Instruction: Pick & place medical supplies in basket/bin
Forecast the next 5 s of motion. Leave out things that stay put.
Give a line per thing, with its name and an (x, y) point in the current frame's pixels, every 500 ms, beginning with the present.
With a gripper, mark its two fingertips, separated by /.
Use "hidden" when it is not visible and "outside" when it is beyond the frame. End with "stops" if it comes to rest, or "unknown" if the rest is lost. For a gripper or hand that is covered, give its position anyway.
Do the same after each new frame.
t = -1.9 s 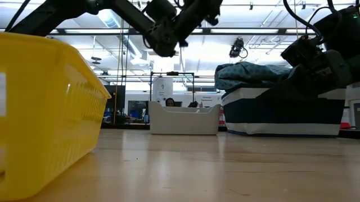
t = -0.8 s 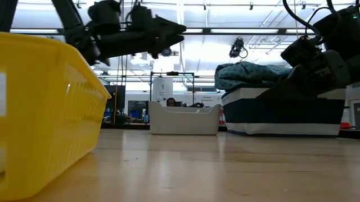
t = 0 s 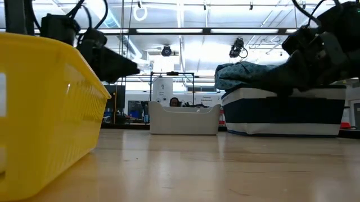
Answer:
robot's left gripper: (140, 69)/(138, 64) (133, 77)/(128, 71) (132, 73)/(127, 66) (123, 68)/(104, 57) (129, 67)/(115, 53) (123, 56)/(102, 41) (120, 52)/(103, 40) (117, 37)/(103, 27) (107, 36)/(93, 26) (105, 38)/(91, 28) (104, 46)/(92, 35)
robot's right gripper: (256, 81)/(252, 86) (284, 73)/(275, 80) (297, 54)/(289, 61) (295, 58)/(288, 64) (296, 55)/(288, 60) (321, 22)/(308, 30) outside outside outside (343, 21)/(328, 27) (325, 47)/(314, 52)

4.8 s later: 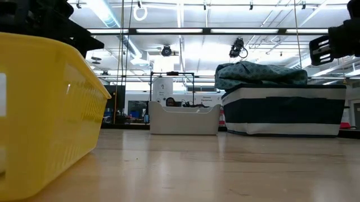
robot's left gripper: (104, 44)/(92, 34) (105, 43)/(93, 31) (102, 31)/(86, 15) (98, 59)/(83, 46) (99, 63)/(86, 51) stops
robot's right gripper: (344, 27)/(329, 33) (309, 49)/(301, 54) (305, 41)/(297, 46) (305, 41)/(297, 46) (313, 40)/(304, 45) (313, 44)/(303, 49) stops

